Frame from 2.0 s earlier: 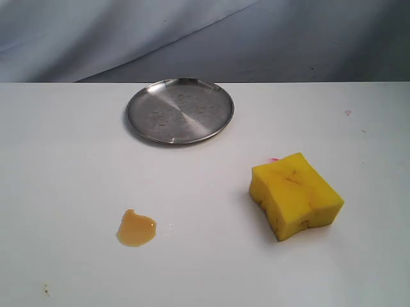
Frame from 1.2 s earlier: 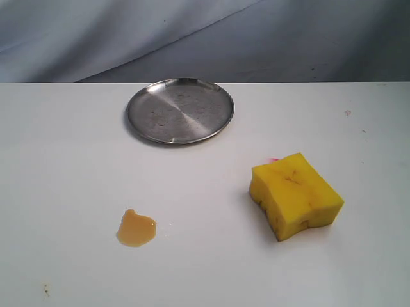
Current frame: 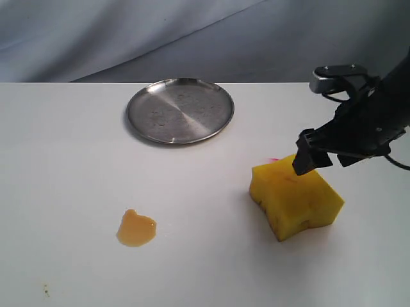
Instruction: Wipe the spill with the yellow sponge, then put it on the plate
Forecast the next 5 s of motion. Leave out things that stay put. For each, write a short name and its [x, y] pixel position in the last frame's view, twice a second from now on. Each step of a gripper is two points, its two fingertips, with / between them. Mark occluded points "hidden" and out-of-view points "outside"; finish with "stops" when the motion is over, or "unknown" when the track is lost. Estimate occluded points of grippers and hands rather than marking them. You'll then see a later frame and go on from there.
yellow sponge: [295, 196] [294, 197] [269, 193] [187, 192] [106, 211] [158, 220] [178, 218] [156, 229] [193, 200] [131, 248] [167, 204]
robot's right gripper: [297, 168]/[338, 161] [285, 198]/[319, 195] [295, 190]/[303, 189] [179, 187]/[186, 184] [93, 214]/[101, 211] [165, 213]/[170, 209] [189, 212]/[194, 208] [127, 228]/[133, 225] [194, 192]/[199, 189] [130, 239]/[136, 236] [172, 196]/[177, 193]

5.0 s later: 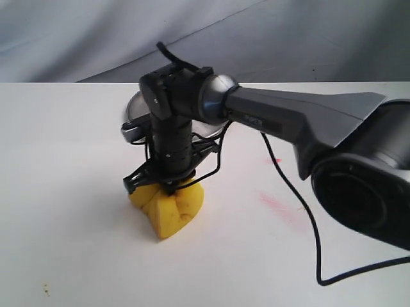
yellow sponge: [167, 204] [217, 210] [131, 240] [173, 200] [148, 207] [123, 214] [191, 185] [202, 225] [206, 218] [210, 210] [178, 210]
robot's right gripper: [172, 196]/[177, 193] [218, 207]/[222, 204] [130, 228]/[135, 225] [205, 184]/[209, 182] [193, 229]/[198, 226] [120, 201]/[125, 198] [191, 177]/[195, 175] [199, 221]/[203, 217] [119, 240]/[124, 237] [212, 199]/[216, 196] [169, 237]/[173, 234]

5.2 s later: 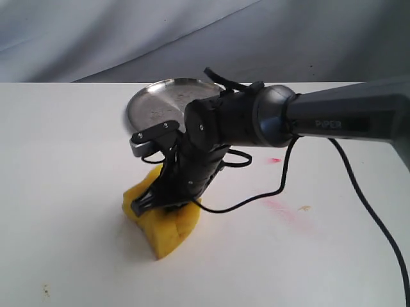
yellow sponge: [162, 211] [164, 93] [195, 69] [190, 96] [186, 109] stops
robot's right gripper: [164, 211]/[168, 208] [167, 94]/[171, 93] [197, 72]/[201, 72] [190, 75]/[214, 76] [184, 90]/[214, 92] [232, 103]/[232, 103] [294, 145]/[294, 145] [365, 170]/[365, 170] outside outside outside

